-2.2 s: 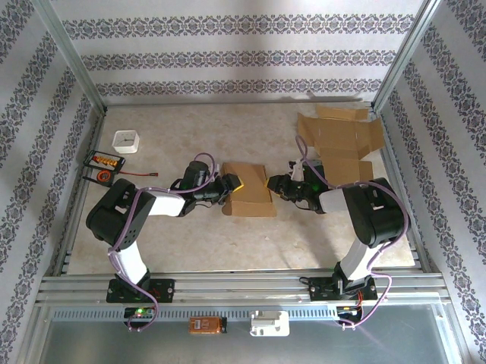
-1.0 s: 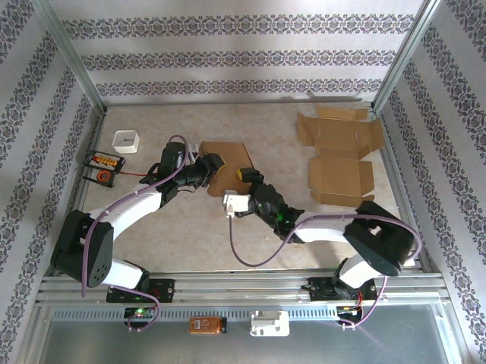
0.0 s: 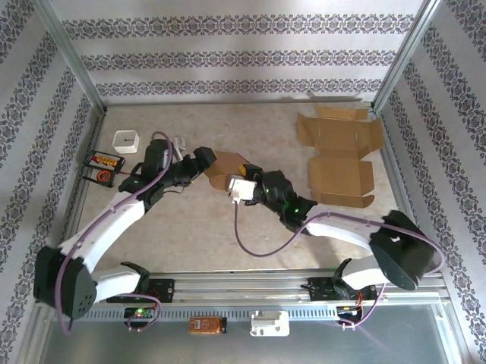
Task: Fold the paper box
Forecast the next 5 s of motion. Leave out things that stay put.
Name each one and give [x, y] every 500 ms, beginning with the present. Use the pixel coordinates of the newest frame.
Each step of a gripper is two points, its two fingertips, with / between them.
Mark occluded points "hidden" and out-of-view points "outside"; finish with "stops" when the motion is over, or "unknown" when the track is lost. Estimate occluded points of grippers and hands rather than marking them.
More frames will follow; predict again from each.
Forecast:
small folded cardboard box: [227, 171] [230, 183] [233, 194] [235, 201] [235, 201] [236, 201] [237, 201] [238, 202] [235, 201] [236, 199] [237, 196]
robot's left gripper: [201, 169]/[216, 157] [157, 162]/[185, 172] [171, 187]/[191, 210] [174, 188]/[193, 210] [184, 185]/[206, 195] [191, 186]/[212, 194] [195, 189]/[213, 194] [201, 191]/[211, 194] [206, 193]/[209, 194] [211, 191]/[211, 191] [211, 190]/[211, 190]
robot's right gripper: [236, 182]/[240, 169] [240, 188]/[239, 173] [242, 203]/[240, 187] [242, 201]/[241, 177] [254, 182]/[267, 171] [259, 188]/[267, 183] [261, 186]/[264, 184] [261, 185]/[263, 184] stops

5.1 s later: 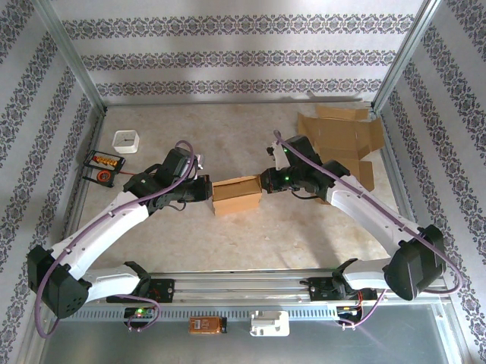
small folded cardboard box: [237, 196] [236, 195] [236, 195] [235, 195] [234, 195] [235, 195] [235, 194] [235, 195] [234, 195] [233, 202] [232, 212]
robot's left gripper: [211, 190]/[211, 190] [211, 190]/[211, 190] [210, 190]/[211, 190] [208, 193]/[210, 193] [203, 195]/[212, 194] [200, 183]/[212, 180] [210, 188]/[213, 187] [204, 188]/[211, 185] [202, 190]/[210, 187] [208, 195]/[212, 193] [204, 227]/[213, 223]
robot's right gripper: [261, 182]/[262, 181] [260, 180]/[260, 180] [259, 180]/[259, 179] [258, 183]/[258, 183] [257, 189]/[263, 188] [259, 173]/[266, 173] [257, 178]/[259, 178] [255, 180]/[262, 180] [255, 183]/[265, 183] [255, 188]/[262, 188] [263, 229]/[274, 230]

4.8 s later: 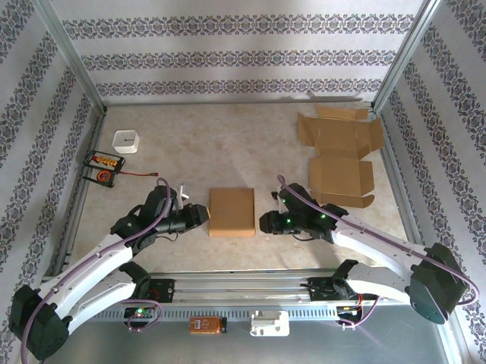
small folded cardboard box: [232, 212] [232, 213] [223, 193] [215, 172] [207, 149] [202, 122] [202, 124] stops
robot's left gripper: [205, 217]/[210, 215] [197, 228]/[217, 222] [206, 219]/[224, 215] [201, 203]/[211, 199] [187, 153]/[194, 149] [183, 129]/[190, 122] [182, 133]/[195, 120] [169, 123]/[187, 110] [202, 158]/[221, 153] [213, 200]/[233, 200] [241, 178]/[259, 178]
robot's right gripper: [261, 224]/[268, 224] [259, 224]/[275, 225] [241, 215]/[255, 218] [232, 198]/[242, 201] [216, 145]/[225, 149] [214, 118]/[222, 124] [207, 121]/[222, 127] [218, 104]/[239, 106] [300, 129]/[323, 138] [347, 146]/[369, 161] [319, 156]/[341, 168]

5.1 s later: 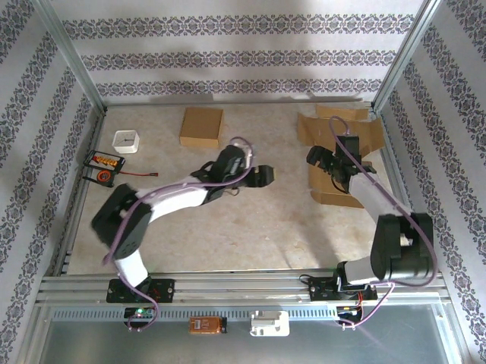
die-cut cardboard box blank: [339, 155] [339, 155] [342, 154] [342, 153] [346, 160] [300, 180] [262, 197] [252, 202] [252, 202] [250, 197] [250, 196]
robot's left gripper: [257, 174]/[273, 174] [301, 172]/[313, 172] [311, 170]/[322, 170] [311, 171]/[318, 171] [316, 175]/[316, 175] [271, 192]/[271, 192] [221, 214]/[225, 214] [195, 169]/[212, 166] [209, 174]/[215, 172] [215, 168]/[215, 168] [216, 163]/[216, 163]
robot's right gripper: [315, 155]/[337, 167] [321, 165]/[342, 178] [321, 171]/[342, 183] [321, 171]/[342, 183] [322, 173]/[343, 185] [322, 172]/[344, 184] [298, 170]/[321, 178] [286, 165]/[308, 168] [284, 168]/[301, 171] [281, 148]/[303, 145] [267, 162]/[281, 139]

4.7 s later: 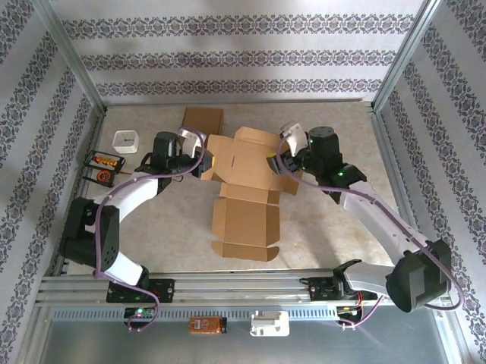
die-cut cardboard box blank: [249, 193] [250, 198] [245, 195] [239, 192] [238, 195] [239, 198] [240, 201] [242, 203] [239, 211] [241, 215] [252, 219]
robot's left gripper: [214, 159]/[214, 159] [215, 163]/[215, 163] [207, 153]/[212, 158] [179, 145]/[193, 143] [210, 164]/[213, 162] [218, 168]/[221, 165] [202, 183]/[208, 182] [208, 190]/[214, 189] [224, 187]/[229, 186] [234, 192]/[239, 192] [228, 190]/[237, 192]
robot's right gripper: [270, 155]/[289, 141] [272, 158]/[284, 137] [267, 150]/[267, 150] [256, 145]/[256, 144] [250, 153]/[250, 151] [248, 159]/[248, 157] [249, 161]/[249, 158] [250, 163]/[251, 160] [250, 167]/[250, 164] [250, 169]/[251, 165] [254, 169]/[254, 167]

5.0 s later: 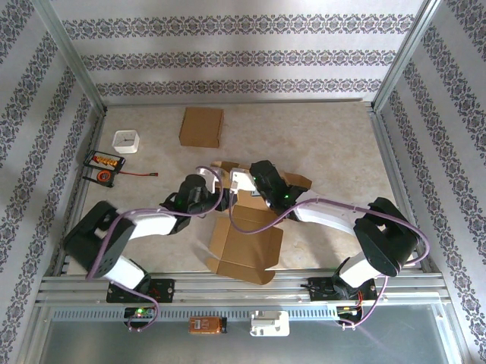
die-cut cardboard box blank: [252, 219] [254, 216] [254, 216] [246, 214] [237, 212] [229, 206] [223, 202] [224, 204] [230, 204] [240, 203] [245, 202]
robot's left gripper: [228, 191]/[238, 193] [194, 159]/[215, 165] [209, 175]/[222, 179] [220, 169]/[224, 171] [224, 163]/[224, 163] [227, 159]/[227, 159] [229, 158]/[229, 158] [225, 158]/[229, 162] [210, 145]/[223, 156] [208, 141]/[221, 151] [223, 148]/[233, 160]
robot's right gripper: [254, 169]/[254, 167] [256, 167]/[256, 165] [253, 168]/[253, 166] [247, 172]/[248, 168] [245, 159]/[259, 143] [266, 155]/[277, 158] [250, 173]/[257, 176] [248, 177]/[253, 178] [250, 177]/[256, 177] [258, 171]/[264, 170] [259, 176]/[267, 174]

